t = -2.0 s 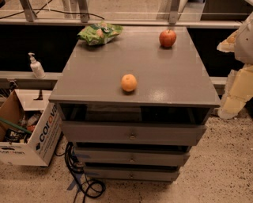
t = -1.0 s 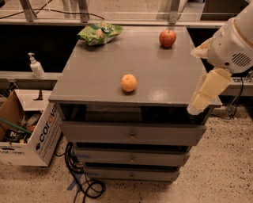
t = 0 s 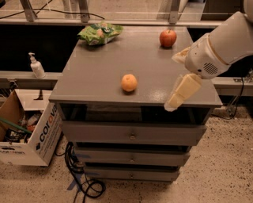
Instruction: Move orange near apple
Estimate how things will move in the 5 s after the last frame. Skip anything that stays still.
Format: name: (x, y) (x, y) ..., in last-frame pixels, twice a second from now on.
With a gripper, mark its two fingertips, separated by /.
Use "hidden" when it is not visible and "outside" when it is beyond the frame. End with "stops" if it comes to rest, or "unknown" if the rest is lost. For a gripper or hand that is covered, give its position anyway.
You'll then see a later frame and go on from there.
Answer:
orange: (129, 83) (129, 83) (129, 83) (129, 83) (129, 83) (128, 84) (129, 84) (144, 76) (171, 55) (170, 53) (170, 45)
robot gripper: (168, 109)/(173, 58) (159, 103)/(167, 57) (147, 102)/(155, 59) (134, 103)/(142, 63) (125, 103)/(132, 67) (120, 95)/(124, 74) (120, 92)/(123, 77) (134, 81)/(138, 69) (160, 59)/(165, 47) (159, 57)/(164, 45) (159, 49)/(165, 38)

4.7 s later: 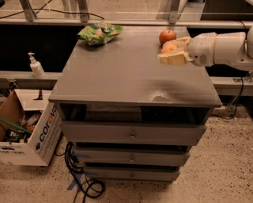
orange: (170, 52) (170, 42) (171, 31) (173, 25) (174, 29) (174, 32) (176, 35) (179, 37) (180, 40) (179, 43) (177, 45)
robot gripper: (159, 57)/(164, 45) (160, 46)/(165, 34) (160, 35)/(167, 24) (162, 29)/(170, 18) (164, 33)/(172, 21) (164, 35)/(172, 24) (166, 37)/(174, 27) (169, 40)/(178, 31) (170, 43)/(178, 34) (169, 46)/(177, 36) (167, 48)/(175, 38)

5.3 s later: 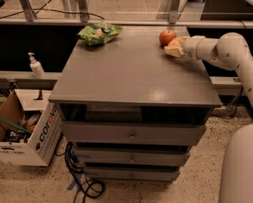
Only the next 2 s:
robot gripper: (165, 49)/(172, 39) (165, 47)/(173, 38) (164, 47)/(174, 37) (161, 57)/(188, 30) (166, 56)/(193, 28)

